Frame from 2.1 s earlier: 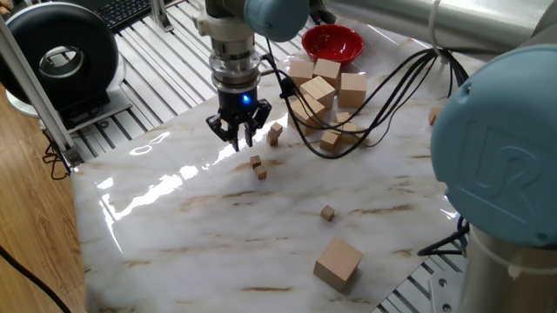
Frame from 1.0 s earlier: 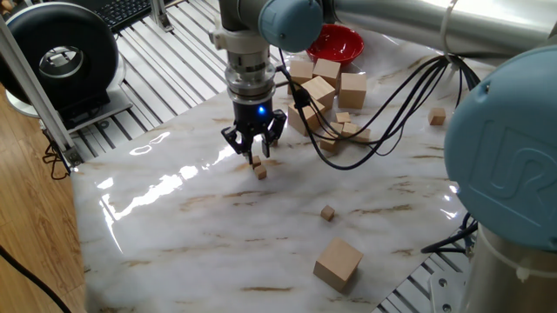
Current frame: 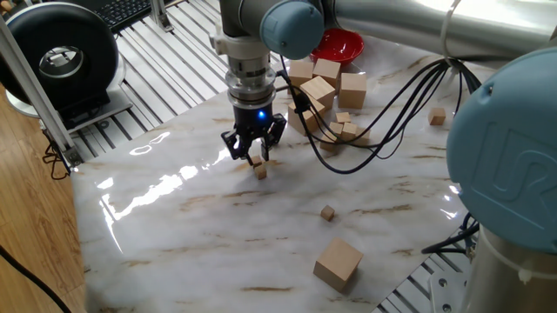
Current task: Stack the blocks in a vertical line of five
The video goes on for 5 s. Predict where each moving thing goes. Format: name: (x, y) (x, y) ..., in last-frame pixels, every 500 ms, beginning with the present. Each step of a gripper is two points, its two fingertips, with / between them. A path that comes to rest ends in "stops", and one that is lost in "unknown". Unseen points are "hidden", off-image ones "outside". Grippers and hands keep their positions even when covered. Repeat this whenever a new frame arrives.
small wooden cube: (257, 162) (257, 162) (257, 162) (257, 161) (259, 160) (258, 160) (254, 154) (250, 143) (254, 130) (260, 115) (265, 106)
gripper: (250, 165)/(266, 159) (248, 165)/(264, 159) (248, 165)/(264, 159) (250, 164)/(265, 158) (252, 163)/(264, 158) (252, 163)/(261, 159) (249, 157)/(257, 153) (247, 145)/(253, 142) (253, 130)/(256, 129) (260, 115)/(260, 115) (266, 104)/(267, 104)

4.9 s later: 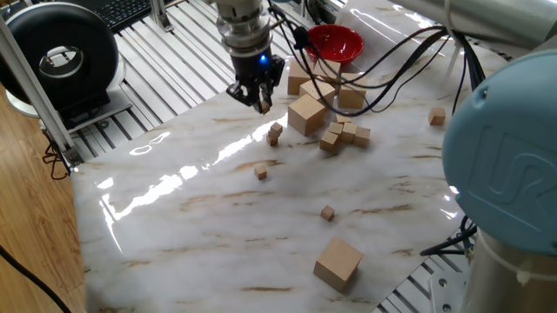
gripper: (263, 108)/(264, 108) (270, 100)/(271, 99) (270, 98)/(271, 98) (268, 99)/(268, 99) (264, 101)/(264, 101) (261, 101)/(261, 101) (259, 103)/(259, 103) (259, 103)/(259, 102) (261, 102)/(262, 102) (267, 107)/(267, 106) (267, 114)/(267, 113)

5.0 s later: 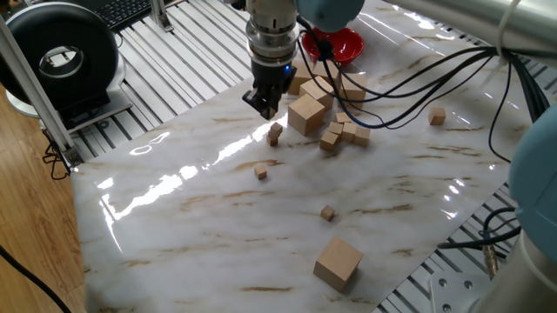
small wooden cube: (270, 113) (273, 116) (276, 119) (277, 120) (277, 120) (277, 121) (278, 123) stops
gripper: (268, 115)/(268, 115) (273, 120)/(274, 120) (276, 121)/(276, 121) (275, 121)/(276, 120) (275, 121)/(275, 121) (276, 122)/(276, 122) (278, 124)/(278, 124) stops

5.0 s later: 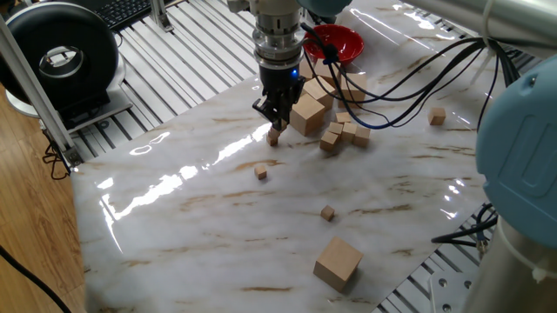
small wooden cube: (281, 125) (281, 125) (281, 125) (282, 126) (282, 126) (282, 126) (282, 126) (284, 126) (291, 132) (309, 143) (309, 143)
gripper: (280, 126)/(281, 126) (280, 127)/(280, 127) (280, 127)/(281, 127) (281, 128)/(282, 126) (281, 128)/(283, 126) (279, 128)/(283, 125) (279, 130)/(284, 125) (280, 131)/(286, 123) (280, 131)/(288, 122) (280, 129)/(287, 121) (286, 129)/(292, 118)

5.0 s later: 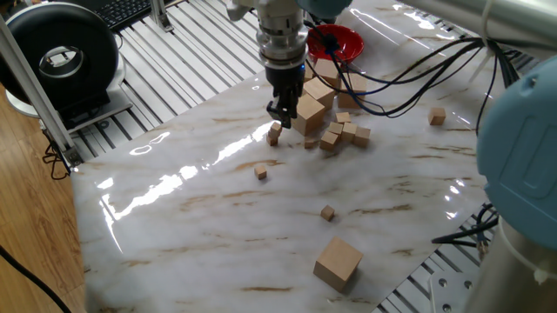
large wooden cube: (306, 115) (306, 115) (309, 115) (299, 114) (295, 113) stops
gripper: (286, 128)/(292, 117) (291, 134)/(295, 122) (300, 136)/(302, 123) (300, 142)/(302, 130) (302, 140)/(304, 127) (305, 136)/(306, 121) (301, 138)/(303, 124) (301, 137)/(303, 125) (301, 136)/(303, 124) (298, 142)/(300, 127) (296, 146)/(298, 131)

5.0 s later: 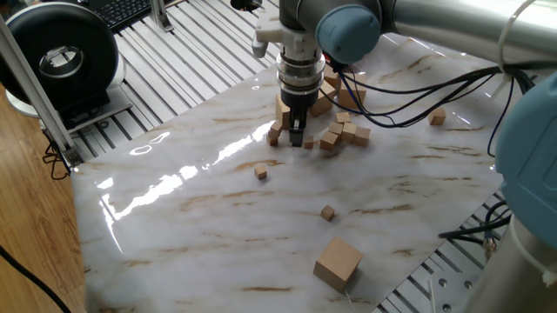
small wooden cube: (309, 143) (309, 143) (309, 142) (309, 141) (310, 138) (312, 134) (307, 120) (300, 111) (286, 103) (275, 107) (268, 110)
gripper: (296, 146)/(299, 131) (301, 146)/(303, 133) (303, 145)/(304, 136) (303, 145)/(305, 136) (303, 143)/(306, 134) (305, 136)/(308, 127) (301, 127)/(305, 118) (292, 114)/(297, 106) (281, 103)/(287, 96) (267, 106)/(273, 101) (261, 109)/(267, 105)

